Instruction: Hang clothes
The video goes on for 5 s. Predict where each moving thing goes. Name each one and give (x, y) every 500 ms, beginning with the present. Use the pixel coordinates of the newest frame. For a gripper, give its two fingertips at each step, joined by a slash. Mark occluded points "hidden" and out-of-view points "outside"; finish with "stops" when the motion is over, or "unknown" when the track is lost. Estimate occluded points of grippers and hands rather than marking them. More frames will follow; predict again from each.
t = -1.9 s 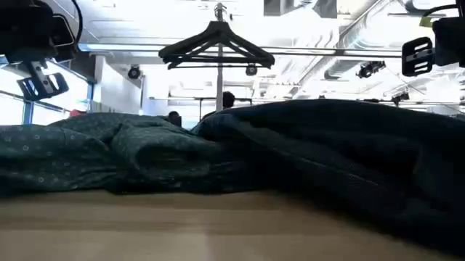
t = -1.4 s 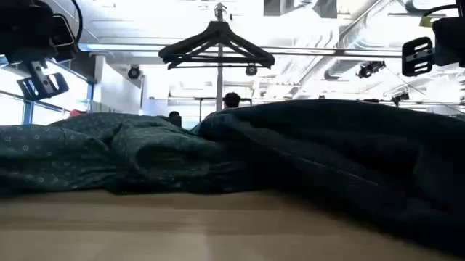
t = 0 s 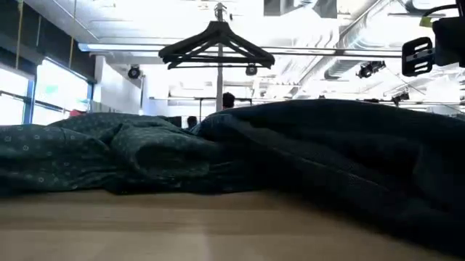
black clothes hanger: (217, 43) (217, 43) (217, 43) (218, 43) (219, 43) (219, 42) (218, 40) (217, 44) (226, 39) (228, 51) (209, 88)
left gripper: outside (190, 4)/(183, 8) (173, 28)/(161, 30) (173, 39)/(162, 42) (173, 50)/(163, 54) (176, 50)/(169, 54) (180, 48)/(176, 51) (184, 40)/(181, 42) (184, 23)/(182, 26) (183, 21)/(181, 24) (177, 50)/(174, 53)

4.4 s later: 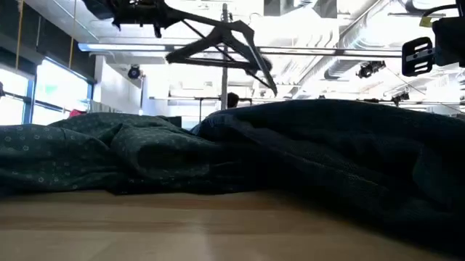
black clothes hanger: (232, 44) (212, 83) (195, 107) (174, 121) (186, 111) (193, 102) (218, 80) hidden hidden hidden hidden
blue denim garment: (349, 165) (349, 165) (352, 169) (353, 173) (353, 173) (356, 172) (371, 152) (370, 155) stops
left gripper: (184, 15)/(182, 18) (182, 45)/(179, 47) (157, 72)/(154, 75) (111, 109)/(106, 112) (118, 107)/(113, 110) (115, 96)/(109, 100) (113, 64)/(107, 70) (149, 96)/(140, 101) (184, 111)/(172, 115) (197, 67)/(185, 65) (171, 48)/(161, 51)

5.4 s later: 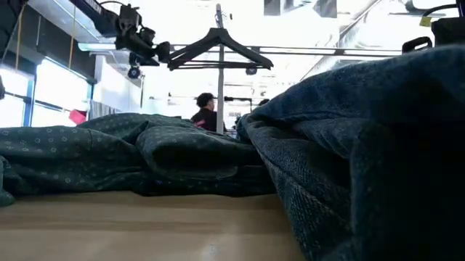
black clothes hanger: (219, 47) (219, 46) (219, 46) (220, 46) (221, 41) (222, 36) (224, 31) (236, 44) (251, 62) (242, 95) (234, 126)
left gripper: (171, 59)/(159, 65) (173, 57)/(161, 62) (176, 56)/(168, 60) (180, 55)/(176, 58) (182, 48)/(179, 50) (185, 39)/(182, 42) (187, 31)/(185, 34) (195, 33)/(192, 37) (204, 38)/(201, 44) (210, 85)/(206, 91) (206, 112)/(195, 123)

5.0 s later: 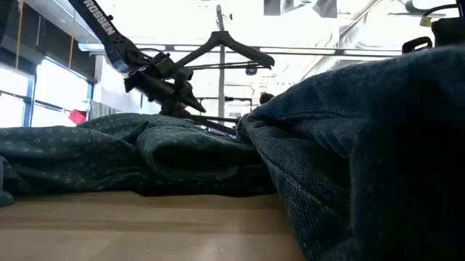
left gripper: (206, 112)/(195, 123) (187, 81)/(181, 90) (175, 65)/(170, 71) (173, 66)/(169, 72) (177, 66)/(174, 70) (180, 65)/(177, 68) (178, 66)/(175, 69) (177, 66)/(172, 70) (177, 64)/(172, 69) (184, 54)/(179, 58) (191, 45)/(186, 48)

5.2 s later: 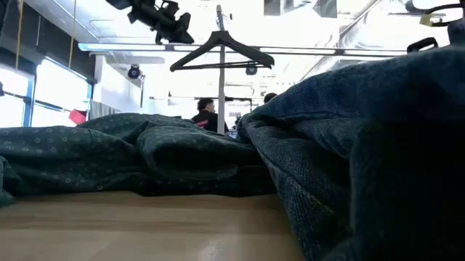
black clothes hanger: (222, 50) (222, 50) (222, 50) (222, 50) (222, 50) (222, 50) (221, 50) (220, 49) (220, 47) (217, 36) (215, 24)
left gripper: (194, 41)/(189, 44) (198, 29)/(193, 32) (200, 22)/(196, 25) (200, 23)/(196, 26) (200, 26)/(197, 29) (200, 26)/(197, 30) (201, 26)/(198, 30) (203, 25)/(200, 29) (205, 24)/(201, 28) outside outside
right gripper: (409, 48)/(411, 74) (401, 19)/(408, 51) (396, 2)/(406, 38) outside (274, 37)/(278, 41) (272, 53)/(279, 59) (266, 54)/(273, 61) (260, 49)/(264, 55) (256, 44)/(258, 49) (258, 27)/(261, 31) (261, 10)/(263, 14)

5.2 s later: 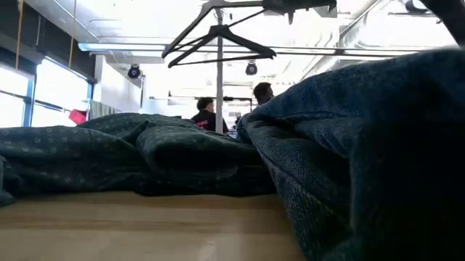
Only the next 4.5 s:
black clothes hanger: (214, 20) (213, 33) (219, 61) (235, 86) hidden hidden hidden hidden hidden hidden
left gripper: outside outside outside (168, 5)/(165, 7) (169, 6)/(165, 8) (173, 7)/(170, 9) (170, 21)/(166, 21) (160, 47)/(155, 43) (140, 112)/(130, 115) (149, 136)/(134, 138)
right gripper: (262, 4)/(264, 7) (257, 3)/(260, 6) (259, 20)/(262, 24) (284, 46)/(288, 49) (323, 74)/(327, 78) (338, 91)/(346, 95) (329, 75)/(341, 85) (315, 59)/(325, 73) (314, 50)/(320, 67) (316, 46)/(321, 63)

